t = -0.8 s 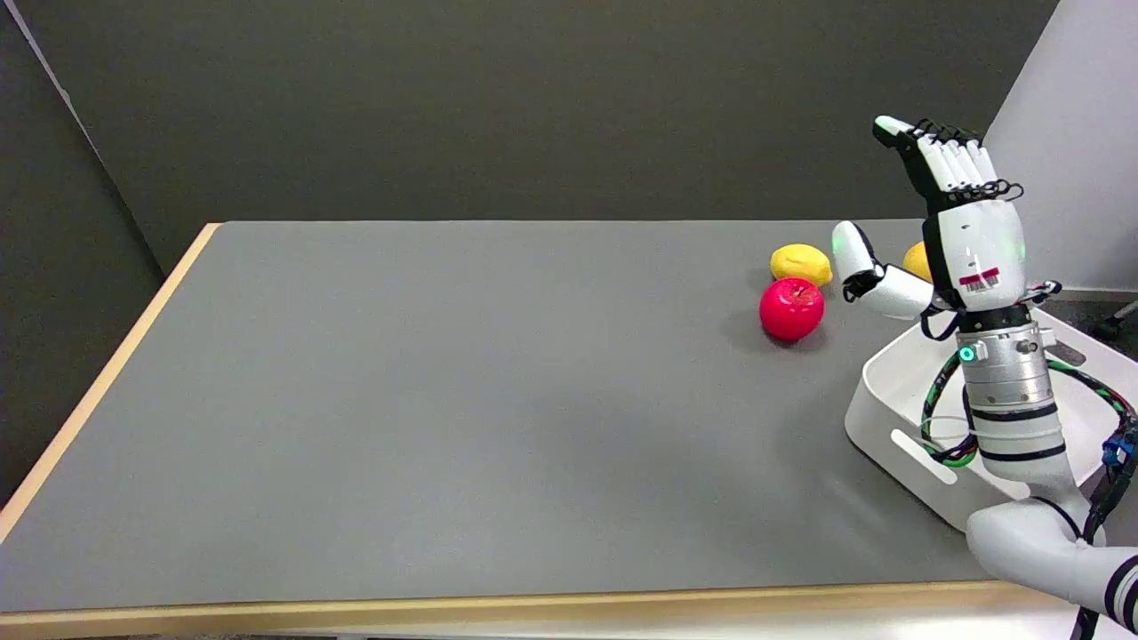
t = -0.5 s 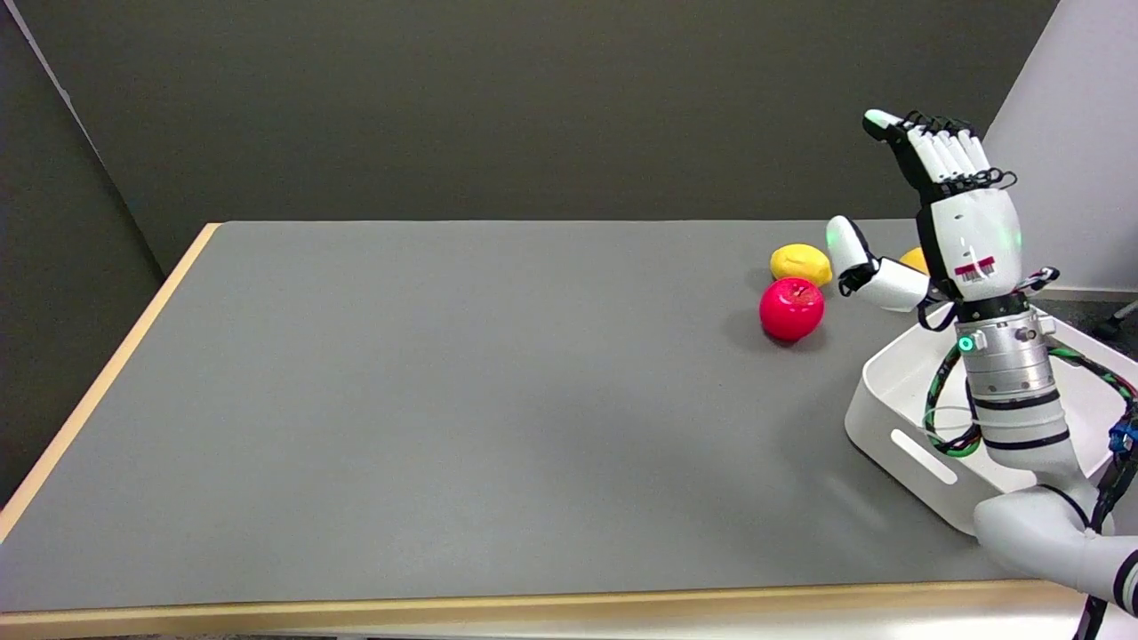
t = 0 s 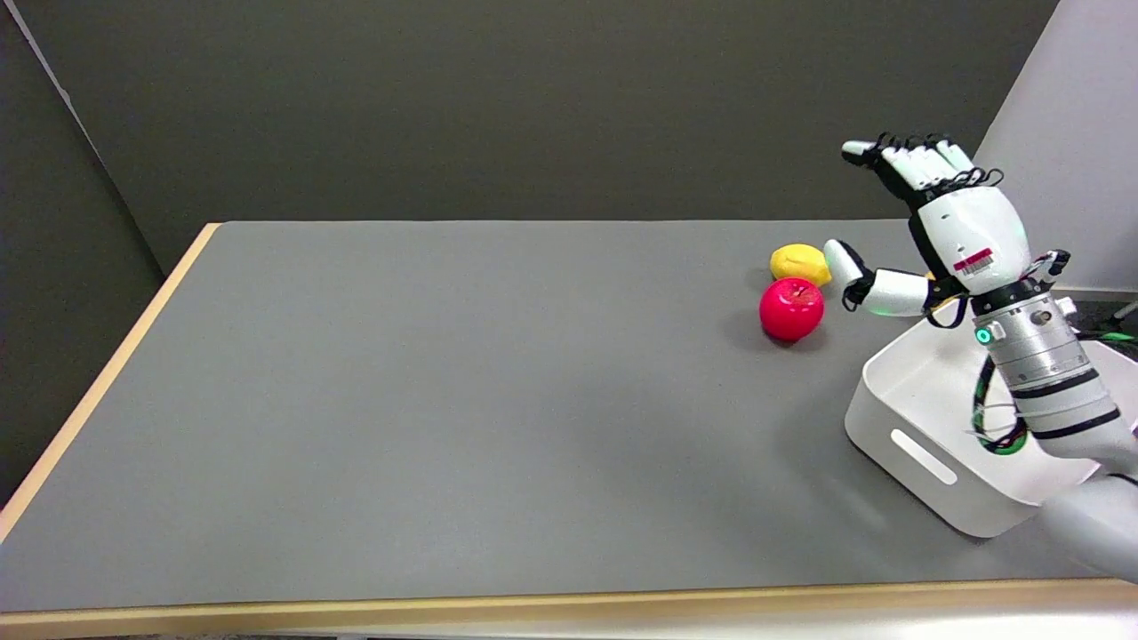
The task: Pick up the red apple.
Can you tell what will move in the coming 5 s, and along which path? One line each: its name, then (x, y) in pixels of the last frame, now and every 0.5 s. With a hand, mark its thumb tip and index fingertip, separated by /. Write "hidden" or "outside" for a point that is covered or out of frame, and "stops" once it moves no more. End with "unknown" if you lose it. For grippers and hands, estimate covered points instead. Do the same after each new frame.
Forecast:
red apple: (791, 309) (791, 309) (791, 309) (791, 309) (791, 309) (790, 314) (789, 319) (788, 324) (788, 333) (788, 343) (788, 348)
white robot hand: (830, 245)/(846, 149) (793, 299)/(784, 203) (765, 306)/(747, 217) (782, 322)/(768, 244) (782, 341)/(772, 272) (776, 343)/(765, 275) (769, 345)/(759, 278) (763, 347)/(752, 281) (768, 364)/(759, 292) (772, 381)/(766, 303) (775, 391)/(770, 309)

